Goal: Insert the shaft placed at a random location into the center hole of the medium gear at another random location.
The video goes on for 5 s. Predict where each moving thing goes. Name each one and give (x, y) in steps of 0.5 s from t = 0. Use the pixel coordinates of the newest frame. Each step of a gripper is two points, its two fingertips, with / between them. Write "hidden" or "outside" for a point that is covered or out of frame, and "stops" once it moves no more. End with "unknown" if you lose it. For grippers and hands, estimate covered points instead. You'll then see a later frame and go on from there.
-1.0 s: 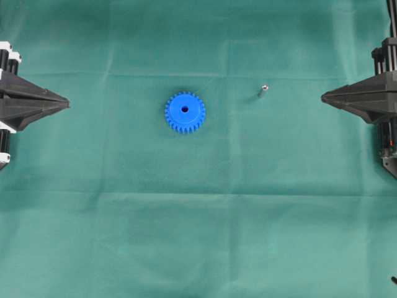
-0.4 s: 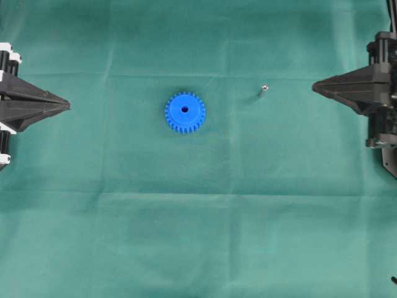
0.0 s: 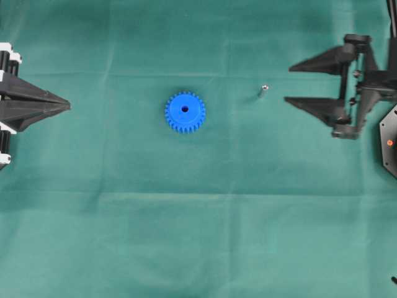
robot's left gripper: (51, 92)/(50, 97) (53, 93)/(52, 98) (54, 94)/(54, 99) (56, 95)/(55, 99) stops
robot's right gripper: (280, 103)/(285, 63) (259, 102)/(267, 68) (250, 103)/(258, 71) (250, 97)/(255, 78) (251, 87)/(252, 83) (251, 74)/(252, 69) (243, 75)/(244, 70) (185, 92)/(186, 88) (172, 98)/(173, 93) (171, 103)/(171, 98) (171, 104)/(171, 99)

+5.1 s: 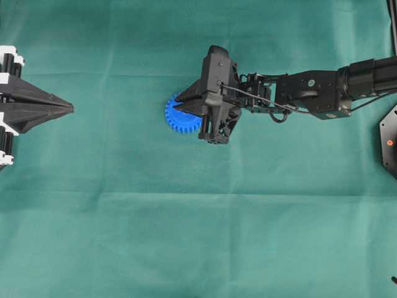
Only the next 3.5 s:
robot's right gripper: (171, 105)/(171, 100) (170, 107)/(171, 103) (169, 108)/(170, 103) (168, 112)/(170, 99) (167, 122)/(172, 90) (166, 113)/(171, 79) (171, 113)/(176, 78) (210, 116)/(215, 81)

